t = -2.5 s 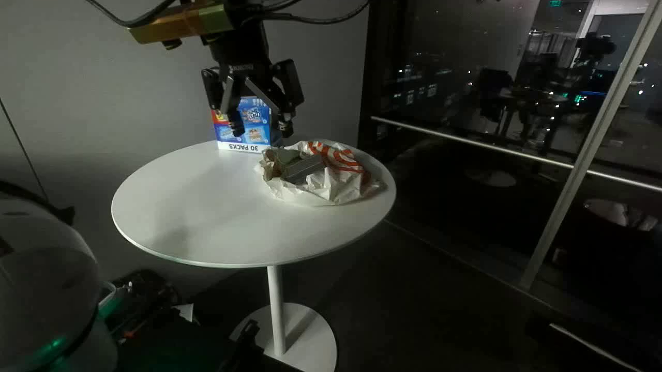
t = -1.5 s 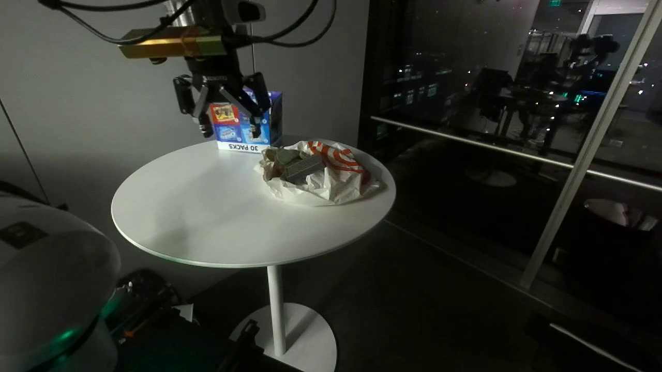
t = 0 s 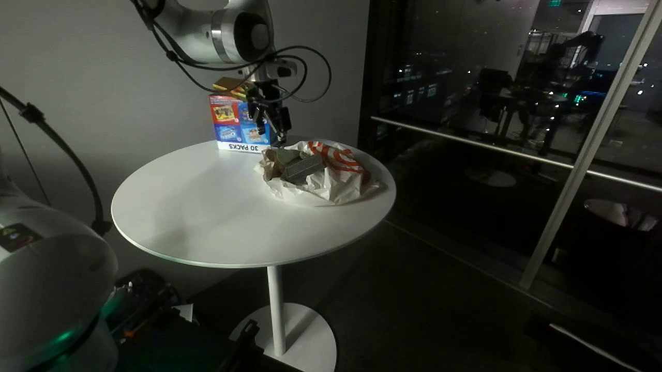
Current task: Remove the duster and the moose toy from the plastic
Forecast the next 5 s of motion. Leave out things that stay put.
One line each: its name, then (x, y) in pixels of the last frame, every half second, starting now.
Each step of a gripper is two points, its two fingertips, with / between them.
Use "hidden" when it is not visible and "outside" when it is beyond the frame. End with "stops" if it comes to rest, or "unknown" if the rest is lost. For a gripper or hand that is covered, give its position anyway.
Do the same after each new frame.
dark grey duster: (303, 168) (303, 168) (303, 168) (303, 169) (302, 171) (294, 154) (258, 127) (181, 136) (161, 157) (169, 184) (179, 204)
gripper: (283, 143)/(263, 135) (299, 157)/(282, 147) (309, 165)/(291, 157) (315, 172)/(299, 163) (312, 175)/(301, 169) (310, 161)/(300, 154) (271, 117)/(256, 112) (188, 125)/(168, 121) (169, 163)/(145, 162) (183, 179)/(157, 183) (198, 159)/(166, 167)

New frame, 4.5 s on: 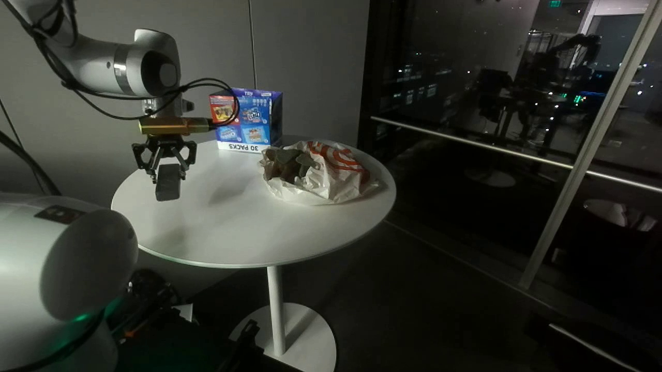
dark grey duster: (169, 182) (179, 204) stops
brown moose toy: (286, 163) (286, 163) (286, 163) (286, 163) (286, 163) (288, 164) (291, 165) (293, 166) (292, 161) (285, 148) (260, 127)
gripper: (182, 179)/(157, 182) (196, 162)/(163, 170) (210, 135)/(178, 145) (232, 142)/(203, 151) (274, 139)/(249, 149) (291, 151)/(267, 159) (303, 159)/(281, 167) (299, 161)/(288, 165) (295, 159)/(292, 160) (294, 140)/(291, 141) (262, 116)/(258, 116)

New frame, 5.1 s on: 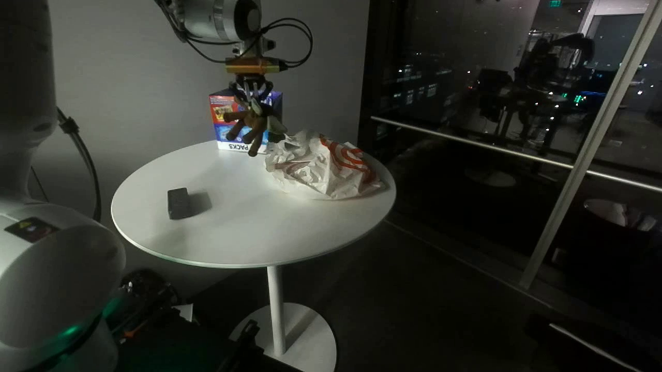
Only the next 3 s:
brown moose toy: (254, 123) (211, 120) (186, 155) (187, 162) (187, 168) (187, 174) (187, 174)
gripper: (257, 113)/(253, 113) (212, 113)/(208, 113) (188, 146)/(184, 146) (193, 163)/(181, 165) (206, 143)/(183, 147) (226, 133)/(197, 135) (239, 138)/(208, 138)

